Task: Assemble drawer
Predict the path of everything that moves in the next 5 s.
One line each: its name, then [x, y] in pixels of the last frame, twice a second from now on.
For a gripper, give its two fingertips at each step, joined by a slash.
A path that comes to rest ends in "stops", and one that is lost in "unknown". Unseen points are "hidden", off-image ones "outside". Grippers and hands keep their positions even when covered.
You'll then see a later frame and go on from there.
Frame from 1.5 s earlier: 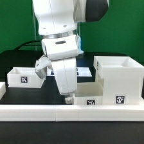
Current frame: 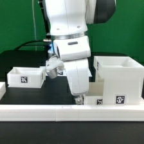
white drawer tray with knob: [99, 96] [105, 96] [111, 96] [115, 96] stops
gripper: [80, 102]/[76, 91] [90, 102]/[85, 92] [93, 101]/[88, 90] [81, 100]/[78, 89] [56, 86]/[57, 79] [39, 72]/[43, 66] [38, 72]/[46, 66] [26, 70]/[43, 66] [25, 68]/[45, 66] [25, 70]/[46, 68] [29, 75]/[49, 74]

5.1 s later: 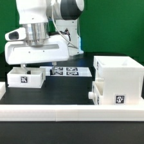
white drawer tray with knob: [26, 77] [26, 77] [26, 77] [33, 74] [40, 71] [47, 70] [52, 74] [58, 77] [65, 78] [71, 79] [75, 80]
gripper: [30, 76]/[49, 75] [32, 80]/[50, 79] [38, 80]/[43, 79] [49, 77]/[50, 77] [64, 70]/[66, 69] [60, 69]/[62, 68] [61, 73]/[62, 72] [60, 74]/[61, 74] [63, 76]/[63, 75] [65, 77]/[65, 77] [69, 77]/[69, 76]

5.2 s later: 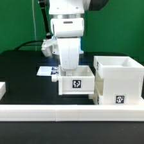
white drawer tray with knob: [76, 80] [78, 80] [81, 81] [83, 81] [86, 81] [88, 82] [87, 82] [87, 83] [87, 83] [93, 82] [103, 82]
gripper: [68, 77]/[68, 77] [70, 77]/[70, 76] [75, 78]/[74, 78] [77, 79]/[77, 78] [78, 79]/[78, 78] [80, 79]/[79, 78] [80, 80]/[78, 77] [79, 71]/[76, 65] [58, 69]/[58, 63] [49, 87]/[49, 77] [62, 89]/[61, 79]

